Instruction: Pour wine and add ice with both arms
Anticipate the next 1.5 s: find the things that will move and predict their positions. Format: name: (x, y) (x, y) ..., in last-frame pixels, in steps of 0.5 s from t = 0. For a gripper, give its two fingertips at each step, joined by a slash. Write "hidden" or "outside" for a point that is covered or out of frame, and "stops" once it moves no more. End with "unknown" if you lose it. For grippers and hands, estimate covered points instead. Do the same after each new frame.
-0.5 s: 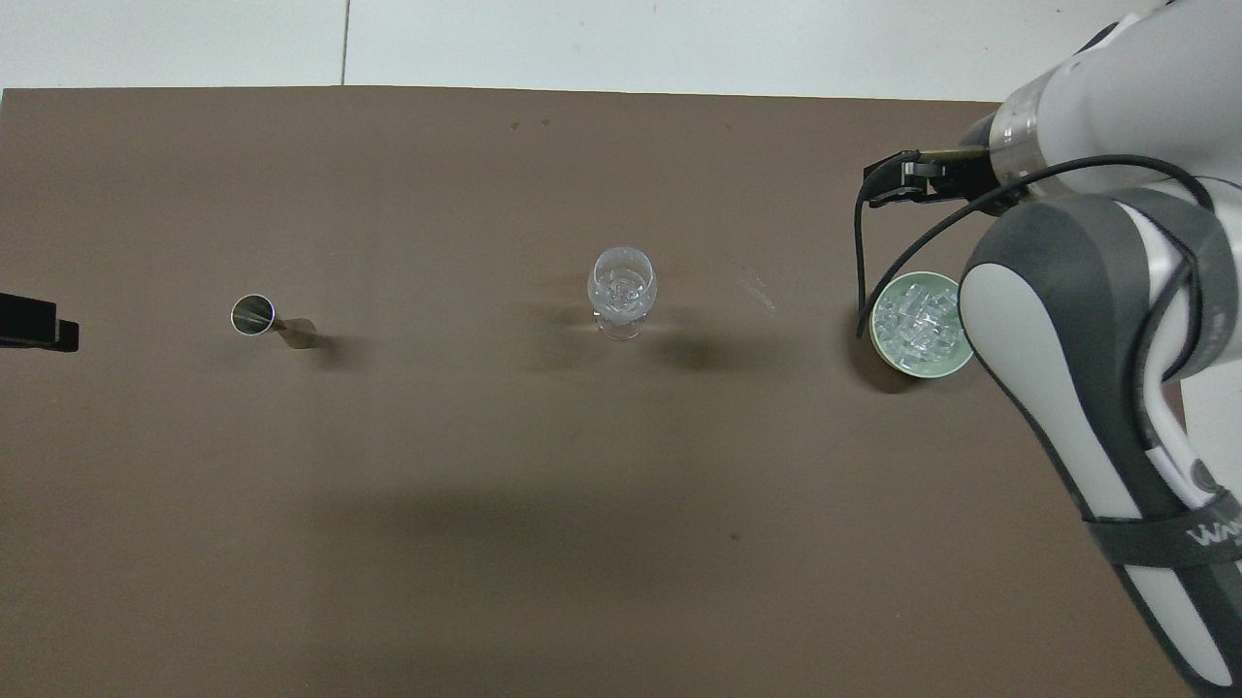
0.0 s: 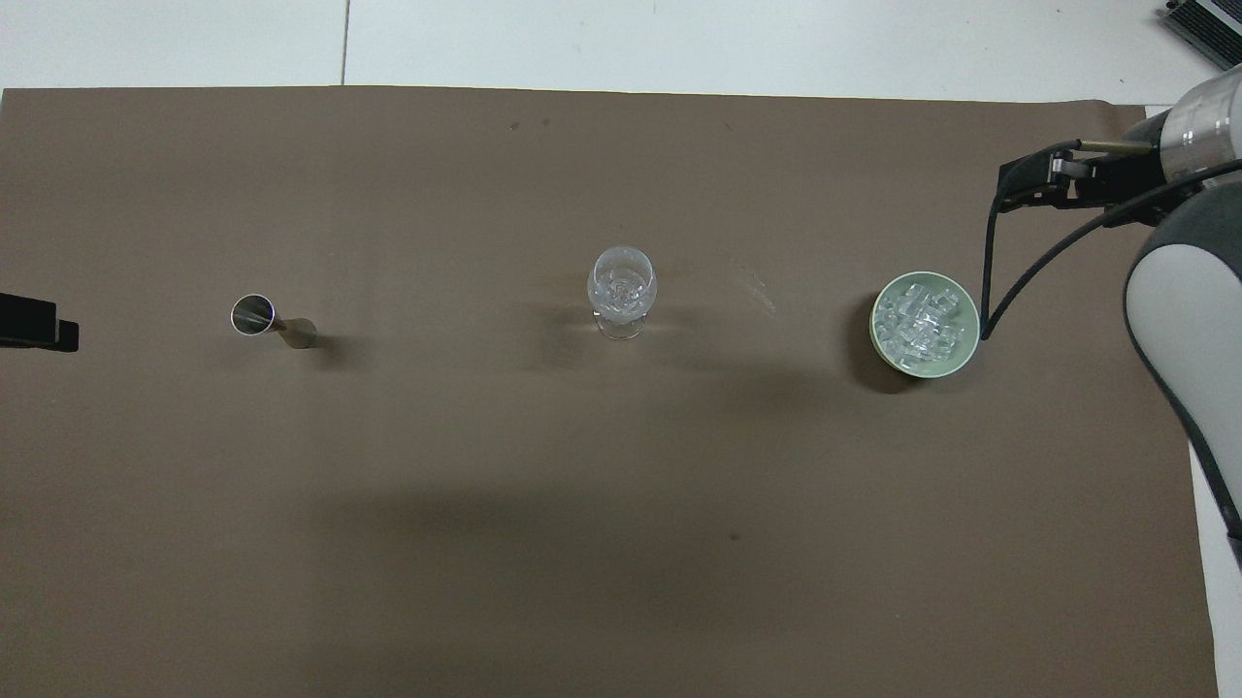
robot's right gripper: (1103, 212)/(1002, 199) (1098, 256)/(998, 248) (1098, 271)/(998, 263) (1118, 282)/(1016, 276)

